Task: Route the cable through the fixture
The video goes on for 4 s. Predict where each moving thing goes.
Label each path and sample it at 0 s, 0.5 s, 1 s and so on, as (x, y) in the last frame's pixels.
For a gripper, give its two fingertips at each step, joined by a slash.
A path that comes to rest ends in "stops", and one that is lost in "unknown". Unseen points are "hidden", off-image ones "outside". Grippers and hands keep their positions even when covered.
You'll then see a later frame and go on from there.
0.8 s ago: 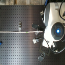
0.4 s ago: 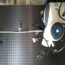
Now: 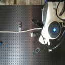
white cable with colored marks: (34, 29) (34, 28) (35, 26) (35, 25) (35, 25) (35, 25) (35, 26) stops
robot gripper: (47, 29)/(46, 30) (45, 28)/(45, 29) (42, 26)/(42, 27) (39, 25)/(39, 26) (36, 25)/(36, 26) (35, 25)/(35, 26) (36, 26)/(35, 27) (37, 27)/(36, 28) (37, 26)/(36, 27)

